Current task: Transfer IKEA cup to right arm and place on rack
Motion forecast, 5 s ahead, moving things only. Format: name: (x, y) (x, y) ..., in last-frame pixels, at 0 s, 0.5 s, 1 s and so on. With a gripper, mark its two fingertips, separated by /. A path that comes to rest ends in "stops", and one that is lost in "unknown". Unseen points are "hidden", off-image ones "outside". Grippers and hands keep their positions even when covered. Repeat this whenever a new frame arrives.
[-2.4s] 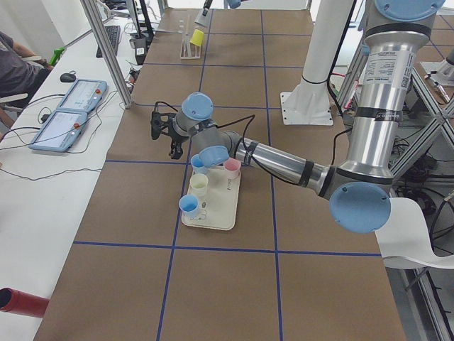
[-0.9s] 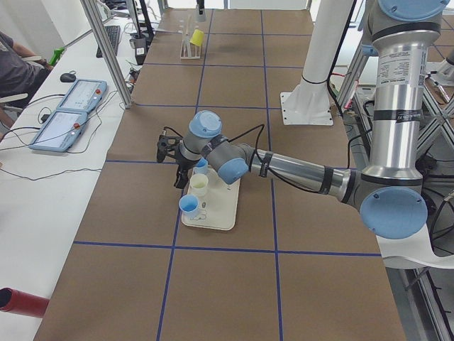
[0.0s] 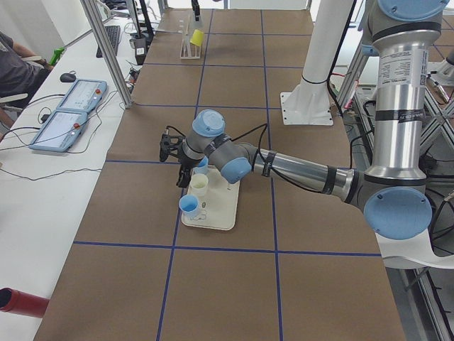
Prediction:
robot's left gripper: (178, 184)/(180, 163) (179, 184)/(181, 163) (179, 184)/(181, 163) (179, 184)/(181, 163) (180, 184)/(181, 162) (187, 183)/(185, 162) (207, 174)/(203, 155) (227, 174)/(222, 157) (235, 177)/(231, 162) (236, 180)/(233, 167) (235, 179)/(233, 170)

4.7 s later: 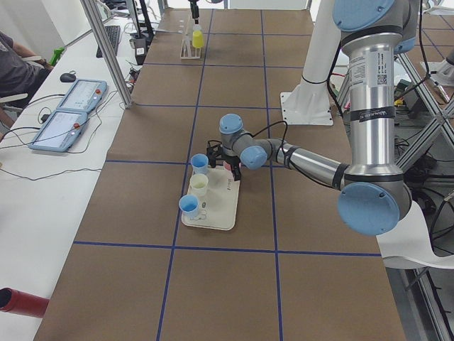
pink cup: (232, 168) (231, 157) (229, 145) (228, 127) (228, 102) (228, 76) (226, 61) (227, 51) (229, 44) (231, 39) (233, 36)
robot's left gripper: (236, 180)/(233, 168) (234, 176)/(233, 171) (234, 161)/(234, 160) (228, 128)/(228, 128) (231, 97)/(230, 97) (232, 79)/(231, 78) (232, 65)/(232, 64) (227, 60)/(227, 59) (230, 54)/(230, 53) (237, 44)/(237, 44) (240, 40)/(239, 40)
robot's right gripper: (197, 25)/(195, 20) (202, 22)/(199, 18) (203, 21)/(201, 17) (206, 26)/(204, 22) (211, 37)/(210, 35) (220, 45)/(220, 47) (227, 45)/(227, 51) (229, 33)/(228, 45) (235, 27)/(234, 42) (237, 25)/(236, 42) (241, 23)/(240, 41)

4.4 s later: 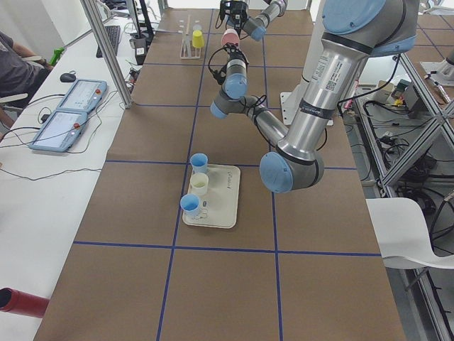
pink cup: (231, 39) (232, 37) (234, 35) (235, 34) (237, 34) (238, 34) (238, 35) (238, 36) (231, 35) (223, 30) (214, 21)
robot's left gripper: (236, 46)/(236, 46) (239, 40)/(239, 40) (240, 40)/(240, 40) (242, 40)/(242, 40) (244, 41)/(244, 41) (244, 41)/(244, 41) (246, 42)/(244, 41) (250, 49)/(238, 39) (242, 60)/(228, 46) (229, 78)/(219, 61) (214, 91)/(206, 72)
robot's right gripper: (237, 26)/(236, 42) (240, 24)/(240, 42) (241, 21)/(241, 39) (240, 23)/(240, 42) (239, 24)/(239, 42) (239, 25)/(239, 42) (239, 28)/(239, 42) (239, 28)/(239, 42) (238, 27)/(238, 40) (220, 23)/(219, 32) (208, 13)/(207, 18)

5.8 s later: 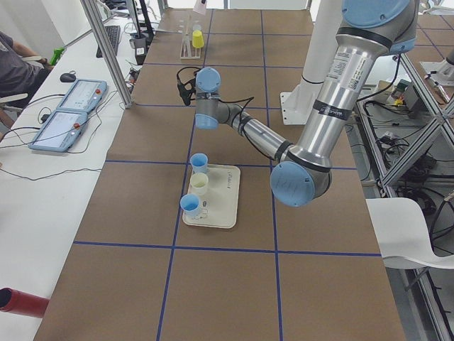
pink cup: (200, 6) (199, 8) (198, 10) (197, 12) (196, 15) (196, 17) (196, 19) (196, 22) (197, 24) stops
robot's left gripper: (206, 101)/(198, 82) (203, 104)/(196, 86) (202, 106)/(195, 87) (202, 107)/(195, 88) (202, 107)/(195, 88) (202, 107)/(195, 88) (202, 107)/(195, 88) (202, 107)/(195, 89) (202, 108)/(195, 89) (196, 122)/(192, 103) (184, 172)/(185, 151)
robot's right gripper: (203, 5)/(202, 4) (202, 4)/(200, 0) (201, 8)/(199, 3) (198, 12)/(196, 8) (199, 15)/(196, 10) (197, 16)/(195, 12) (197, 19)/(195, 14) (196, 22)/(194, 17) (196, 22)/(192, 16) stops

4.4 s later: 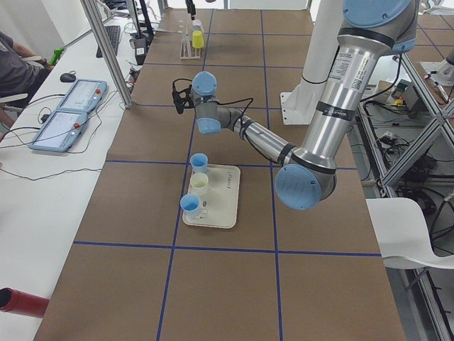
blue cup: (190, 205) (190, 205) (190, 205) (190, 205) (190, 205) (189, 200) (186, 189) (183, 177) hidden hidden hidden
robot's left gripper: (198, 117)/(192, 99) (186, 162)/(186, 142) (181, 213)/(185, 192) (182, 227)/(185, 206) (187, 225)/(191, 205) (190, 217)/(191, 213) (188, 212)/(188, 211) (184, 190)/(184, 189) (183, 146)/(183, 145) (199, 97)/(199, 97) (218, 64)/(218, 64)
robot's right gripper: (194, 21)/(190, 15) (193, 21)/(190, 15) (194, 21)/(191, 16) (195, 22)/(191, 16) (195, 22)/(191, 17) (195, 22)/(191, 17) (195, 22)/(191, 17) (195, 24)/(192, 19) (198, 30)/(196, 25) (201, 37)/(202, 36) (209, 39)/(211, 44)

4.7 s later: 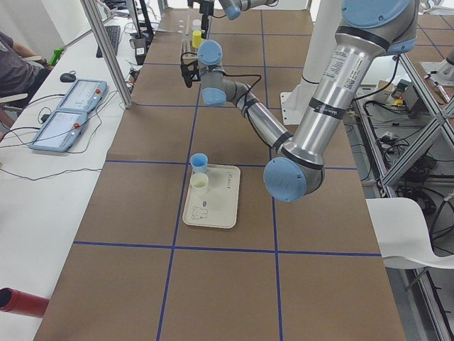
blue cup: hidden hidden hidden (239, 34) (239, 30) (239, 29) (240, 28) (240, 28) (240, 28) (237, 29) (221, 37)
robot's left gripper: (207, 83)/(207, 82) (225, 56)/(225, 56) (240, 47)/(240, 46) (243, 42)/(243, 41) (242, 38)/(242, 37) (243, 37)/(242, 36) (243, 36)/(243, 35) (243, 36)/(243, 35) (244, 36)/(243, 35) (244, 44)/(237, 29) (221, 67)/(213, 49)
robot's right gripper: (204, 40)/(205, 40) (212, 36)/(213, 42) (219, 26)/(221, 39) (230, 18)/(231, 35) (236, 17)/(237, 36) (238, 17)/(239, 36) (239, 18)/(240, 36) (241, 18)/(242, 35) (241, 20)/(242, 34) (241, 19)/(241, 33) (228, 28)/(228, 40)

